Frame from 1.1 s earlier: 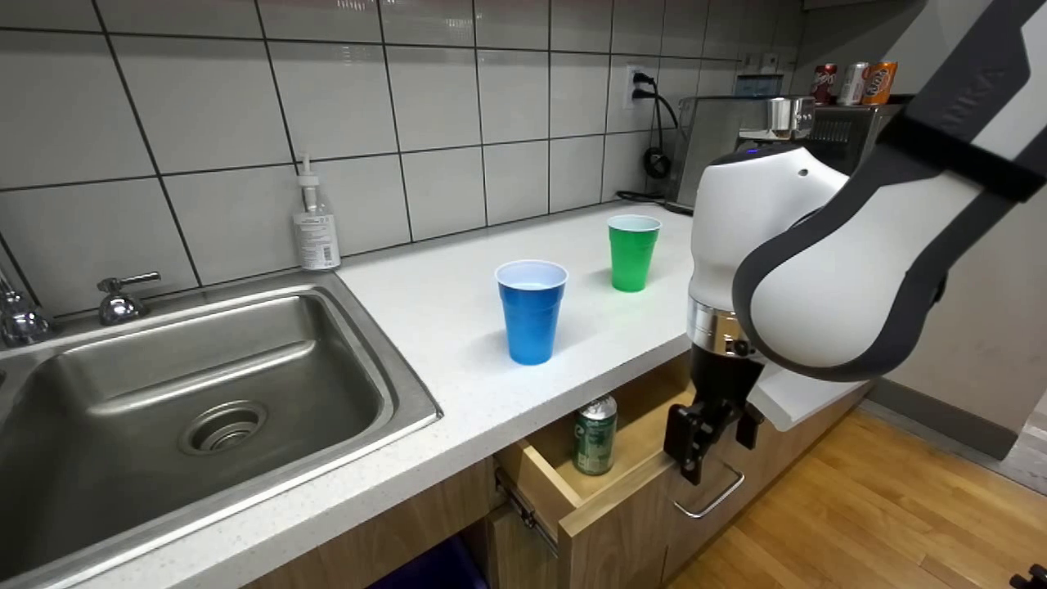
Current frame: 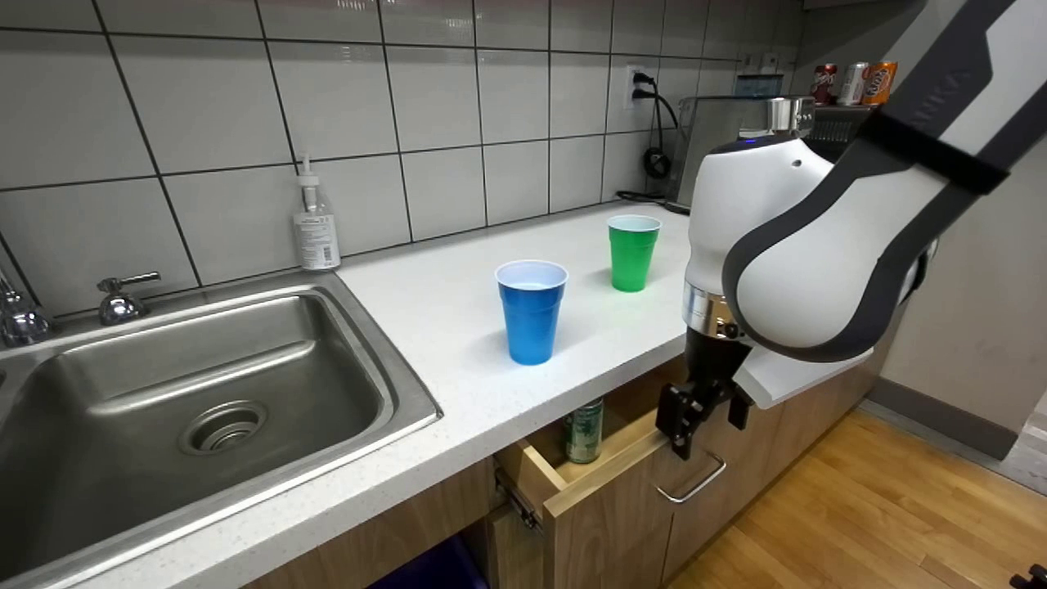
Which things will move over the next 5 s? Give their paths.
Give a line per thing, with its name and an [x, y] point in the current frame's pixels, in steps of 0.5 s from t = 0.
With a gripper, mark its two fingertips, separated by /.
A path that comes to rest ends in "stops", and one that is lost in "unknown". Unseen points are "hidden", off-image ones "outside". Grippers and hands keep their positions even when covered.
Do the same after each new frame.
wooden drawer with metal handle: [635, 461] [626, 453] [620, 446] [618, 445] [618, 445] [618, 445] [618, 444] [614, 440] stops
gripper: [732, 424]/[683, 454] [721, 417]/[673, 446] [712, 410]/[664, 438] [710, 410]/[662, 437] [710, 410]/[662, 438] [709, 409]/[662, 437] [706, 403]/[663, 434] [700, 395]/[659, 426] [691, 386]/[652, 417] [686, 388]/[647, 419] [689, 377]/[649, 407]

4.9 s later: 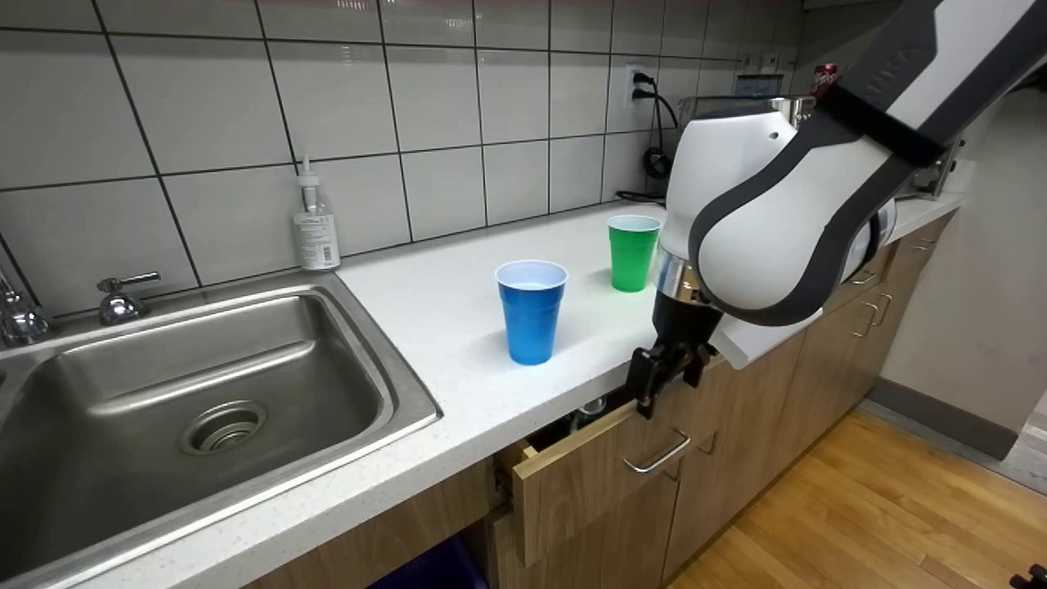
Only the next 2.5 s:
gripper: [687, 383]/[647, 414] [697, 356]/[655, 386] [707, 329]/[663, 356] [720, 317]/[675, 341] stops

